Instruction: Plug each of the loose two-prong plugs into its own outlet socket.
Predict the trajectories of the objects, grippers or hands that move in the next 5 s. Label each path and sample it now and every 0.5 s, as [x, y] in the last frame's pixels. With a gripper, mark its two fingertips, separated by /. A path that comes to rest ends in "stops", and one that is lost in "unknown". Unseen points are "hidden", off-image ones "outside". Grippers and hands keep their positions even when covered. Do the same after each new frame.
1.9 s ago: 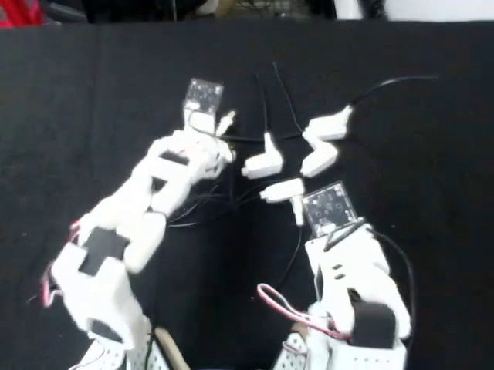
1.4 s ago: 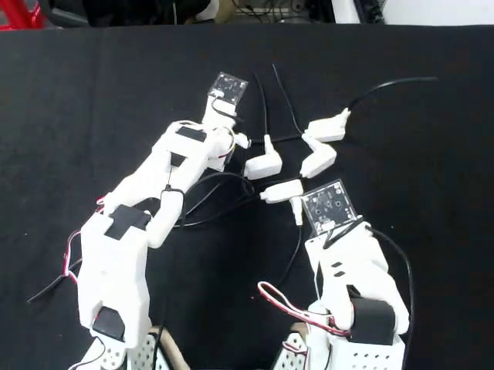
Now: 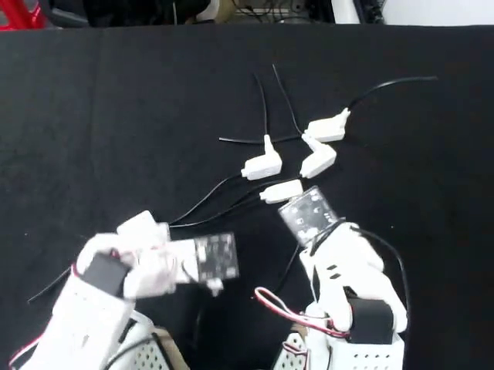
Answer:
white two-prong plug with black cord: hidden [210, 288] [208, 274] [208, 274] [208, 274] [208, 274] [208, 274] [208, 274] [208, 270] [210, 244] [212, 218]
left gripper: [190, 271]/[191, 279] [184, 253]/[194, 295] [112, 227]/[141, 240] [51, 219]/[73, 214] [49, 230]/[65, 226] [48, 236]/[61, 233] [50, 234]/[64, 232] [53, 235]/[69, 233] [57, 234]/[70, 233] [55, 234]/[69, 232] [53, 233]/[68, 230]
right gripper: [304, 233]/[313, 227] [262, 260]/[269, 247] [225, 252]/[228, 233] [204, 293]/[194, 269] [200, 289]/[194, 266] [197, 284]/[194, 263] [197, 282]/[195, 267] [197, 277]/[196, 271] [199, 274]/[198, 267] [202, 247]/[203, 241] [206, 221]/[209, 215]

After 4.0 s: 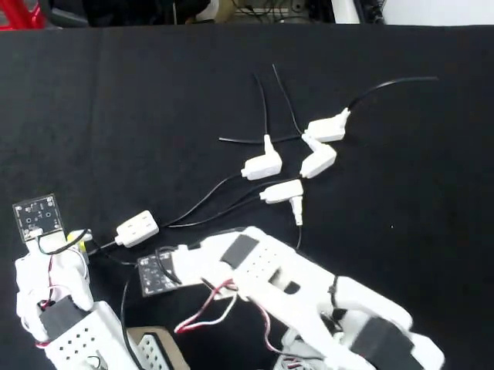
white two-prong plug with black cord: [208, 270] [210, 244] [212, 218] hidden hidden [162, 227] [161, 219] [176, 224] [167, 216] [159, 211] [155, 210]
left gripper: [57, 234]/[70, 233] [55, 234]/[69, 232] [53, 233]/[68, 230] [60, 218]/[83, 213] [80, 193]/[108, 183] [106, 179]/[136, 168] [128, 185]/[158, 181] [84, 191]/[117, 183] [12, 219]/[41, 196] stops
right gripper: [199, 274]/[198, 267] [202, 247]/[203, 241] [206, 221]/[209, 215] [206, 215]/[211, 209] [183, 229]/[189, 223] [158, 236]/[164, 230] [155, 230]/[161, 225] [166, 229]/[172, 224] [160, 221]/[166, 217] [153, 218]/[160, 213] [150, 217]/[156, 212]

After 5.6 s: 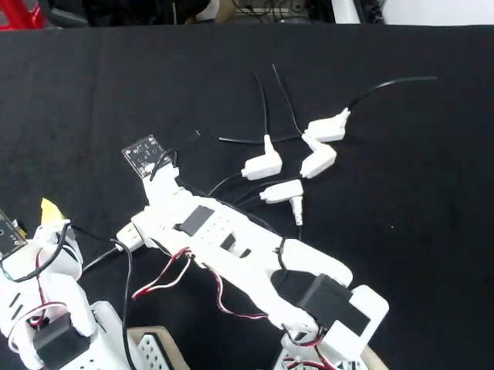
white two-prong plug with black cord: [158, 216] [139, 227] [164, 212] [172, 211] [180, 210] stops
white outlet socket with black cord: [135, 234] [128, 250] [154, 234] [161, 234] [168, 234] stops
white socket and plug pair: [263, 163] [263, 163] [269, 161] [274, 159] [279, 157] stops
left gripper: [15, 220]/[43, 198] [15, 220]/[43, 198] [15, 220]/[43, 198] [42, 207]/[71, 190] [68, 193]/[99, 181] [81, 206]/[100, 200] [96, 222]/[106, 221] [104, 232]/[113, 232] stops
right gripper: [152, 220]/[158, 216] [135, 232]/[141, 227] [159, 218]/[165, 214] [185, 222]/[200, 209] [211, 227]/[235, 204] [261, 221]/[282, 209] [295, 228]/[310, 223] [299, 237]/[309, 234] stops

